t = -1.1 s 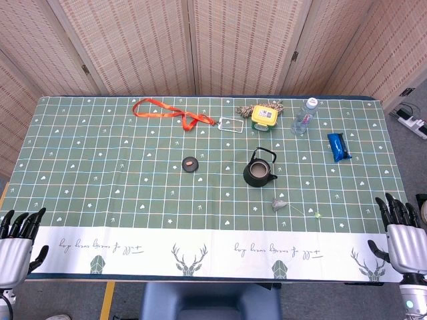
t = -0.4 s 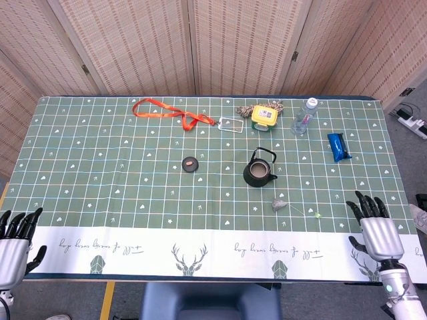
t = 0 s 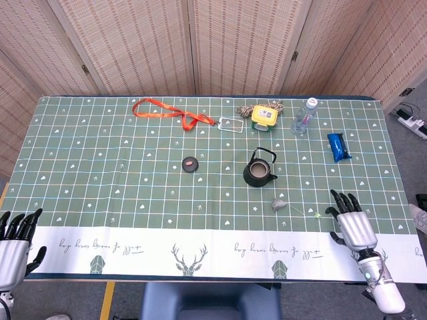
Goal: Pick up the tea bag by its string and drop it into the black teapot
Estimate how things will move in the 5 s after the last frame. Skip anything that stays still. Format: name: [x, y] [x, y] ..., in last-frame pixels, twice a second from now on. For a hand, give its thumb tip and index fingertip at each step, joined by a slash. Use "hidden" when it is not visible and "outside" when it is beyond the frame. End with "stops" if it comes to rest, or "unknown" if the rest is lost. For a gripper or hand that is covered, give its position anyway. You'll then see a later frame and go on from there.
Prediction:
grey tea bag with string: [278, 205] [278, 205] [278, 205] [278, 205] [278, 205] [278, 205] [278, 205] [278, 205] [278, 205] [280, 189] [274, 170]
right robot hand: [332, 233]/[326, 212] [325, 224]/[321, 213] [325, 223]/[323, 214] [323, 221]/[321, 214] [320, 219]/[318, 213] [318, 218]/[317, 213] [318, 217]/[317, 213] [318, 214]/[317, 211] [311, 199]/[311, 196] [296, 171]/[295, 169] [282, 150]/[281, 148]

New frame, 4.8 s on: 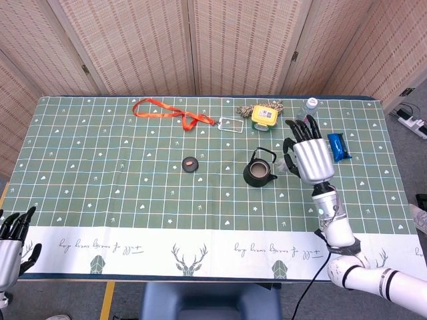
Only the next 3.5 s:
grey tea bag with string: [283, 166] [260, 175] [257, 172] stops
right robot hand: [286, 155]/[286, 152] [275, 144]/[274, 141] [271, 143]/[270, 141] [270, 142]/[269, 139] [269, 148]/[268, 145] [259, 169]/[257, 165] [240, 190]/[237, 186] [236, 196]/[232, 191]

